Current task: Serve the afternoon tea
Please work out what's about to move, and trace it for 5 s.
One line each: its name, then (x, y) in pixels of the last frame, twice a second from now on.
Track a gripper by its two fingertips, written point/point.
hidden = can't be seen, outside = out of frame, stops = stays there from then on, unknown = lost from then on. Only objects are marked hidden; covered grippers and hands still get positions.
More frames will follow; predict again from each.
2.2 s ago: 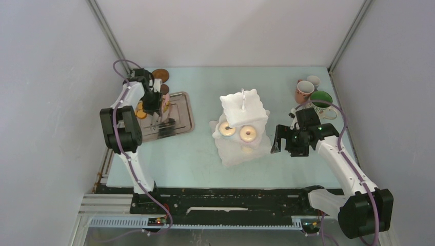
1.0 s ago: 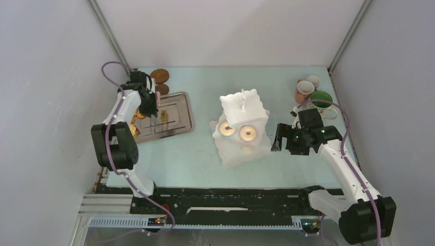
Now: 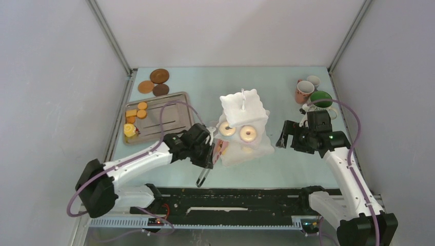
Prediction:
pink-tipped tongs: (213, 161) (230, 166) (226, 164) (219, 162) (212, 160) (178, 150) (143, 139) (134, 135) (133, 133) stops
yellow rectangular cake slice: (222, 148) (241, 154) (235, 152) stops
robot's left gripper: (209, 166)/(212, 167) (226, 172)/(228, 173) (222, 168)/(224, 169) (220, 166)/(226, 169) (208, 162)/(214, 164) (176, 154)/(183, 153) (135, 140)/(141, 138) (130, 142)/(137, 140) (129, 140)/(135, 138) stops

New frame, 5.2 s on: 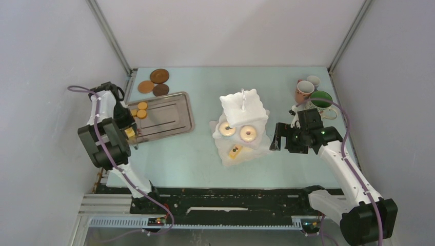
pink-tipped tongs: (133, 131) (140, 131) (148, 131) (143, 129) (135, 130) (137, 134) (160, 135) (172, 135) stops
round yellow cake: (130, 133) (130, 131) (130, 129) hidden (130, 131) (134, 131) (147, 132) hidden hidden hidden (157, 135)
robot's left gripper: (129, 139)/(136, 135) (132, 141)/(138, 138) (152, 135)/(157, 132) (141, 134)/(146, 129) (131, 137)/(134, 131) (137, 137)/(140, 132) (166, 137)/(169, 133) (155, 136)/(163, 129) (177, 147)/(186, 130) (180, 142)/(183, 126) (182, 144)/(183, 130)

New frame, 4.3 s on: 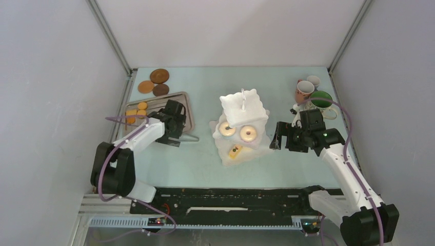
pink-tipped tongs: (172, 135) (172, 135) (172, 136) (172, 135) (169, 134) (167, 133) (166, 133) (162, 133) (156, 132) (151, 132) (146, 131)
robot's left gripper: (179, 141)/(183, 124) (182, 144)/(183, 129) (183, 141)/(184, 129) (182, 137)/(183, 133) (178, 136)/(179, 132) (176, 138)/(177, 134) (173, 139)/(175, 135) (167, 138)/(171, 134) (160, 138)/(164, 133) (158, 136)/(161, 131) (155, 136)/(158, 130)

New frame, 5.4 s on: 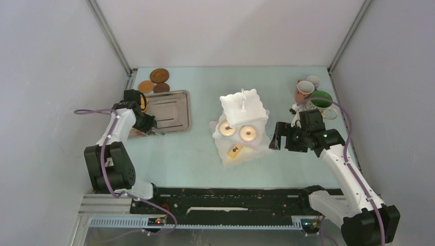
pink-tipped tongs: (145, 129) (150, 132) (180, 148) (201, 155) (211, 155) (215, 154) (216, 154) (207, 152) (191, 147) (175, 141) (156, 127)
round yellow cake: (137, 129) (144, 129) (183, 133) (210, 137) (220, 140) (224, 141) stops
robot's left gripper: (154, 132)/(155, 129) (154, 130)/(154, 130) (180, 151)/(180, 151) (198, 168)/(198, 168) (206, 162)/(206, 162) (211, 163)/(212, 163) (210, 161)/(214, 161) (207, 161)/(212, 161) (202, 159)/(207, 160) (167, 148)/(173, 146) (138, 123)/(143, 119)

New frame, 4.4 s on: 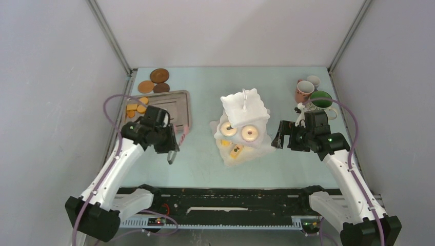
pink-tipped tongs: (177, 143) (158, 129) (141, 117) (141, 117) (142, 116) (142, 115) (147, 116) (169, 109) (196, 105) (215, 104) (220, 103)
orange macaron: (141, 109) (141, 109) (141, 109) (141, 109) (141, 109) (141, 108) (146, 102) (172, 95) (208, 82) (229, 85) (236, 87)
robot's left gripper: (172, 151)/(178, 149) (139, 124)/(144, 121) (139, 114)/(144, 111) (141, 116)/(146, 112) (141, 117)/(146, 114) (143, 118)/(146, 115) (144, 122)/(148, 120) (168, 115)/(172, 114) (189, 116)/(193, 117) (207, 113)/(211, 115) (214, 112)/(218, 114)

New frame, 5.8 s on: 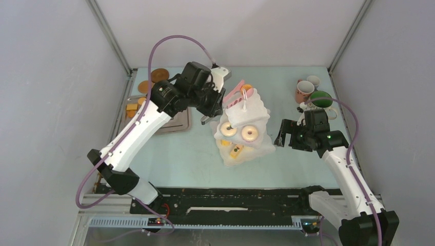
pink-tipped tongs: (228, 103) (228, 104) (228, 104) (215, 98) (177, 93) (146, 101) (144, 106) (143, 110) (145, 109) stops
robot's left gripper: (219, 110)/(222, 112) (219, 110)/(223, 113) (218, 108)/(223, 111) (210, 106)/(215, 109) (169, 98)/(176, 98) (140, 110)/(146, 107) (138, 105)/(144, 104) (136, 103)/(142, 102) (138, 106)/(143, 105) (140, 108)/(145, 107) (141, 116)/(147, 116)

